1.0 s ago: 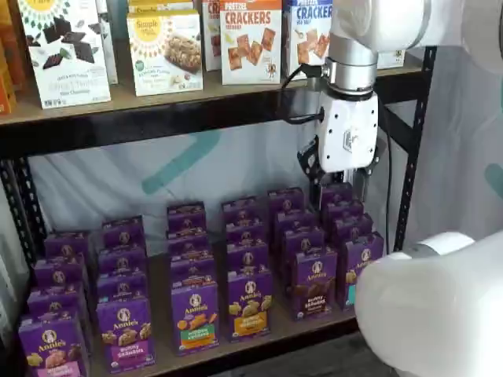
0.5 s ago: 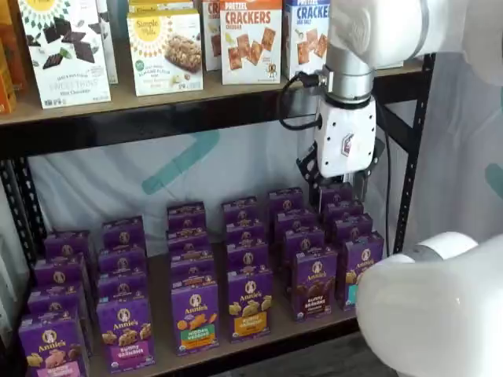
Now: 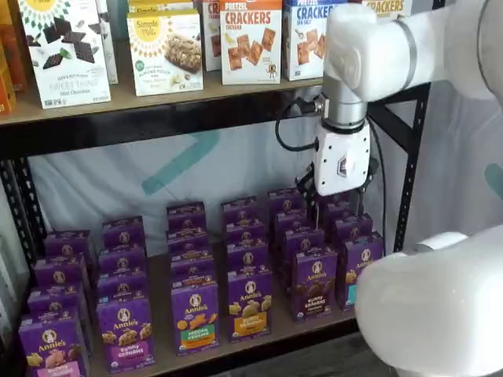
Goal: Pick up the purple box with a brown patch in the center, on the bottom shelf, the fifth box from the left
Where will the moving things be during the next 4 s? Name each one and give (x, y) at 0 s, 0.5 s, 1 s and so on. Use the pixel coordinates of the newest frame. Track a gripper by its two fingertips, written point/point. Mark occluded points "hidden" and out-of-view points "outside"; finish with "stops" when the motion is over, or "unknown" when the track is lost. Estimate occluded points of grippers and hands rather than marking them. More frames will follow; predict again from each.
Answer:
white gripper with black fingers: (316, 230)/(358, 220) (311, 247)/(350, 238) (307, 257)/(346, 249) (305, 265)/(342, 258) (302, 273)/(339, 266) (303, 275)/(339, 268) (303, 268)/(337, 261) (303, 263)/(333, 255) (303, 256)/(332, 249)

